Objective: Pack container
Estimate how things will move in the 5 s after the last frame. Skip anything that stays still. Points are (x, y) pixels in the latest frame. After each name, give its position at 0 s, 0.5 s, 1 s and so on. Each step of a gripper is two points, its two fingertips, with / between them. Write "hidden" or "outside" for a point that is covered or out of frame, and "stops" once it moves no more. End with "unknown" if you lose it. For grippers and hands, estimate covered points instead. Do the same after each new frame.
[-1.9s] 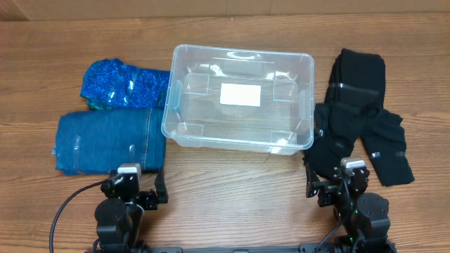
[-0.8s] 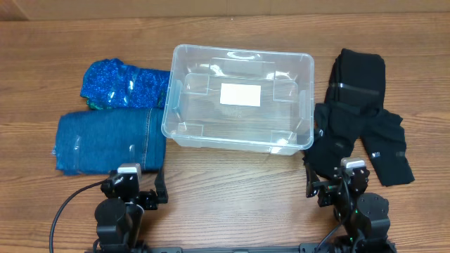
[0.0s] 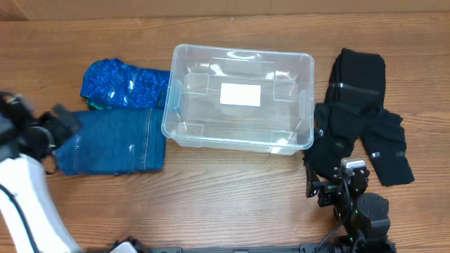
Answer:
folded blue jeans: (110, 141) (114, 139) (123, 96) (213, 78) (254, 95) (243, 102) stops
blue sequin garment: (127, 85) (128, 85) (130, 88) (130, 89) (130, 89) (131, 89) (132, 89) (143, 89) (195, 87) (246, 86) (239, 86)
left gripper: (58, 108)/(77, 126) (73, 122)/(76, 133) (82, 82)/(76, 101) (179, 57)/(170, 77) (183, 48)/(189, 70) (129, 56)/(141, 76) (109, 68)/(119, 84) (110, 68)/(117, 83) (172, 60)/(178, 77) (234, 51)/(238, 72) (222, 52)/(226, 72)

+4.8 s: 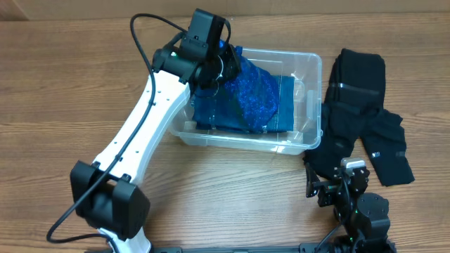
blue sequin garment: (247, 89) (225, 82) (237, 61) (243, 67) (246, 81) (248, 95) (246, 93) (243, 92) stops
small black garment: (333, 139) (333, 139) (333, 139) (333, 139) (333, 139) (333, 139) (333, 139) (333, 139) (333, 139) (333, 127) (332, 98)
left gripper: (234, 52)/(238, 73) (203, 53)/(210, 71) (218, 33)/(226, 48) (228, 43)/(235, 58) (234, 62)/(238, 77) (239, 80)/(241, 97) (207, 97)/(208, 126) (175, 115)/(174, 154) (169, 118)/(167, 160) stops
right gripper: (309, 166)/(352, 164) (309, 166)/(352, 164) (309, 166)/(352, 164) (309, 166)/(352, 164) (309, 166)/(352, 164) (309, 166)/(352, 164) (317, 152)/(343, 142) (325, 138)/(335, 120) (334, 138)/(339, 123) (337, 133)/(342, 122) (332, 112)/(339, 103)

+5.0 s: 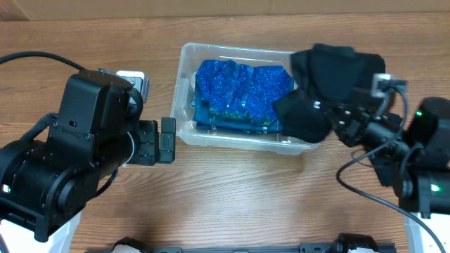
small black garment: (317, 93) (304, 99) (291, 105) stops
small black garment: (385, 146) (385, 146) (385, 146) (385, 146) (385, 146) (356, 115) (316, 81) (204, 82) (200, 92) stops
right gripper: (318, 111)/(325, 101) (311, 106)/(316, 94) (305, 100)/(308, 87) (331, 79)/(337, 54) (394, 109)/(405, 97) (371, 104)/(378, 93) (328, 92)/(331, 79) (209, 78)/(212, 66) (208, 93)/(210, 69) (297, 73)/(304, 50) (358, 73)/(365, 57)

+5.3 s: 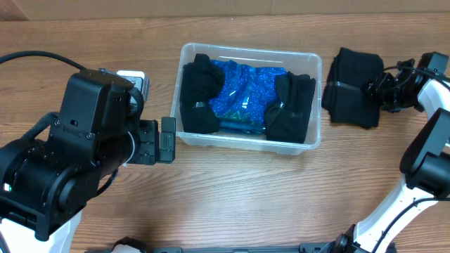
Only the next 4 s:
wide folded black garment: (353, 88) (320, 85) (257, 76) (254, 98) stops
left gripper: (169, 118)/(167, 160) (169, 118)/(167, 160) (169, 118)/(167, 160) (169, 118)/(167, 160) (169, 118)/(167, 160) (169, 118)/(167, 160) (163, 111)/(163, 153) (146, 101)/(155, 140) (143, 159)/(181, 169)
right gripper: (367, 93)/(368, 84) (335, 81)/(337, 71) (274, 84)/(277, 70) (286, 130)/(290, 102) (309, 153)/(317, 131) (307, 170)/(344, 164) (299, 176)/(335, 167) stops

